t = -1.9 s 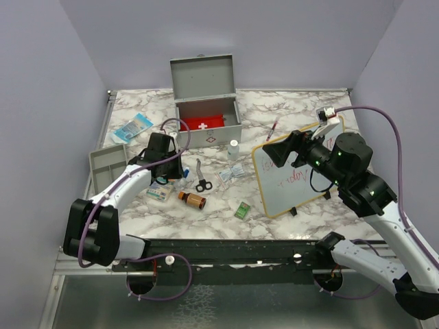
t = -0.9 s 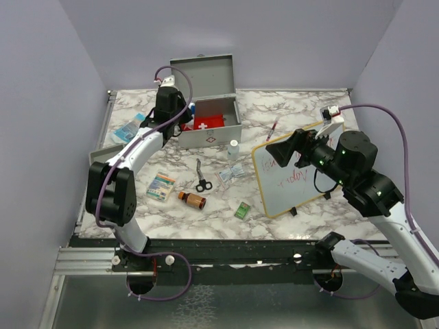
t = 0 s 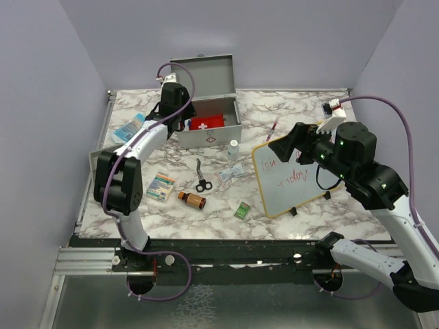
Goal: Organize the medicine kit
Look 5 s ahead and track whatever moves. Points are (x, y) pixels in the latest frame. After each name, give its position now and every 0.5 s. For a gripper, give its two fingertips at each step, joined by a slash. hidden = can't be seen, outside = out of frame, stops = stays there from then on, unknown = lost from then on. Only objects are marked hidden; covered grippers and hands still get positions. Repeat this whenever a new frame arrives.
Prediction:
multicoloured bandage pack: (161, 187) (161, 187) (161, 187) (161, 187) (161, 187) (160, 187) (159, 185) (158, 168) (165, 133) (197, 111) (210, 113)
robot's left gripper: (184, 111)/(193, 108) (169, 135)/(182, 131) (154, 172)/(169, 162) (152, 196)/(161, 186) (151, 201)/(158, 192) (154, 199)/(159, 193) (156, 195)/(156, 195) (151, 183)/(151, 183) (156, 147)/(156, 147) (185, 113)/(185, 113) (198, 118)/(198, 118)
robot's right gripper: (271, 142)/(293, 142) (278, 147)/(300, 148) (276, 153)/(298, 153) (274, 154)/(296, 153) (273, 153)/(295, 151) (273, 154)/(295, 152) (273, 158)/(294, 156) (273, 164)/(292, 160) (272, 169)/(291, 164) (273, 159)/(294, 156) (272, 149)/(294, 147)

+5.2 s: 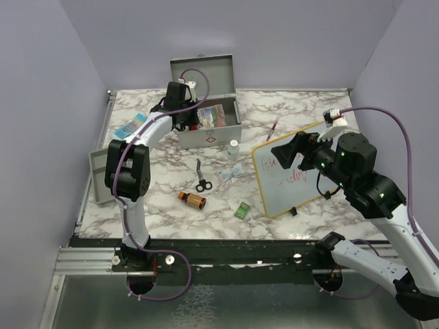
multicoloured bandage pack: (211, 117) (209, 123) stops
light blue packet: (132, 128) (132, 128) (132, 128) (132, 128) (132, 128) (132, 128) (132, 128) (132, 127) (132, 126) (164, 121) (196, 115)
robot's left gripper: (198, 122)/(198, 122) (196, 120)/(199, 121) (189, 112)/(198, 112) (159, 125)/(170, 127) (135, 120)/(146, 125) (128, 132)/(138, 137) (125, 132)/(134, 138) (126, 132)/(131, 135) (130, 132)/(130, 132) (144, 119)/(144, 119) (180, 114)/(180, 114)
robot's right gripper: (274, 148)/(296, 145) (275, 148)/(298, 146) (276, 148)/(298, 146) (273, 153)/(295, 150) (276, 155)/(298, 151) (270, 158)/(293, 154) (271, 153)/(295, 149) (271, 153)/(295, 148) (275, 155)/(299, 152) (271, 162)/(292, 159) (267, 162)/(288, 160)

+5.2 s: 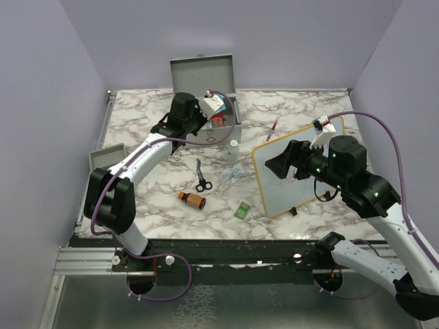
light blue packet: (209, 113) hidden hidden hidden (211, 123) stops
robot's left gripper: (199, 119)/(199, 119) (211, 118)/(211, 118) (208, 115)/(209, 117) (206, 114)/(212, 121) (199, 104)/(220, 116) (169, 140)/(192, 140) (169, 162)/(190, 162) (155, 160)/(179, 158) (139, 161)/(164, 156) (121, 168)/(146, 158) (111, 171)/(136, 157)
robot's right gripper: (267, 162)/(287, 160) (267, 161)/(286, 159) (267, 161)/(287, 158) (270, 160)/(289, 157) (270, 157)/(289, 157) (264, 156)/(282, 158) (242, 143)/(259, 145) (225, 139)/(240, 128) (220, 153)/(227, 137) (217, 174)/(218, 158) (223, 180)/(223, 165)

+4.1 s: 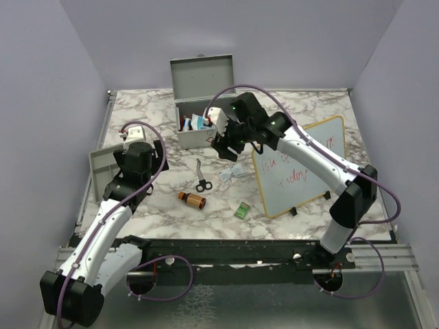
clear bag of wipes: (232, 174) hidden hidden hidden hidden (228, 174) (226, 173) hidden hidden hidden (217, 119)
robot's left gripper: (135, 163)/(160, 157) (118, 169)/(143, 158) (111, 171)/(136, 157) (111, 170)/(136, 157) (111, 170)/(136, 157) (110, 169)/(136, 157) (110, 168)/(136, 155) stops
robot's right gripper: (219, 157)/(224, 141) (219, 176)/(220, 161) (224, 181)/(224, 166) (234, 187)/(233, 174) (233, 187)/(231, 174) (227, 179)/(227, 178) (215, 170)/(215, 170) (200, 149)/(200, 149) (204, 115)/(204, 115) (213, 110)/(214, 109) (213, 111)/(215, 103)

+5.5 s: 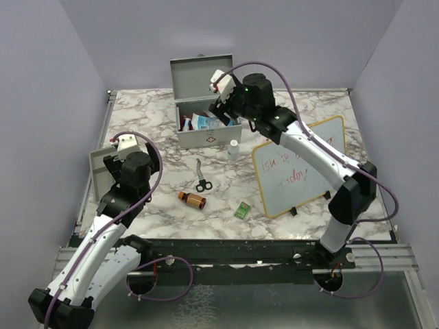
robot's left gripper: (123, 163)/(150, 155) (145, 162)/(171, 160) (168, 164)/(185, 163) (190, 170)/(199, 170) (194, 170)/(202, 170) (196, 173)/(204, 173) (198, 172)/(203, 172) (199, 171)/(201, 171) (201, 169)/(202, 169) (202, 166)/(203, 166) (195, 176)/(200, 176)
robot's right gripper: (212, 111)/(224, 92) (227, 129)/(248, 115) (247, 137)/(271, 128) (259, 141)/(283, 131) (259, 143)/(282, 133) (260, 143)/(283, 134) (263, 145)/(286, 135) (263, 145)/(286, 135) (261, 145)/(284, 136) (260, 146)/(282, 138) (259, 146)/(281, 139)

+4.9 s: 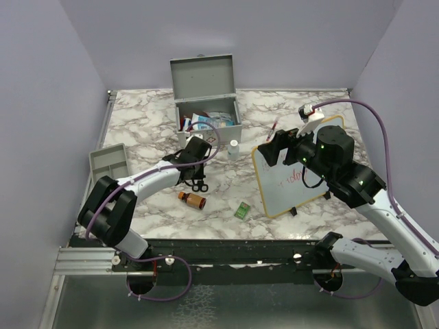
black-handled scissors: (200, 178) (200, 178) (200, 178) (200, 178) (204, 177) (208, 178) (208, 180) (209, 181) (211, 182) (214, 183) (215, 184)
robot's left gripper: (196, 174)/(200, 174) (196, 176)/(202, 177) (200, 166)/(207, 167) (199, 166)/(205, 167) (205, 166)/(206, 166) (209, 166)/(209, 166) (209, 166)/(209, 166) (209, 167)/(209, 167) (213, 165)/(213, 165) stops
robot's right gripper: (260, 146)/(281, 139) (259, 147)/(280, 140) (260, 149)/(281, 142) (260, 149)/(281, 142) (259, 150)/(281, 143) (253, 155)/(272, 149) (247, 161)/(264, 157) (245, 163)/(261, 160) (244, 163)/(260, 160) (234, 169)/(248, 166) (213, 185)/(221, 182)

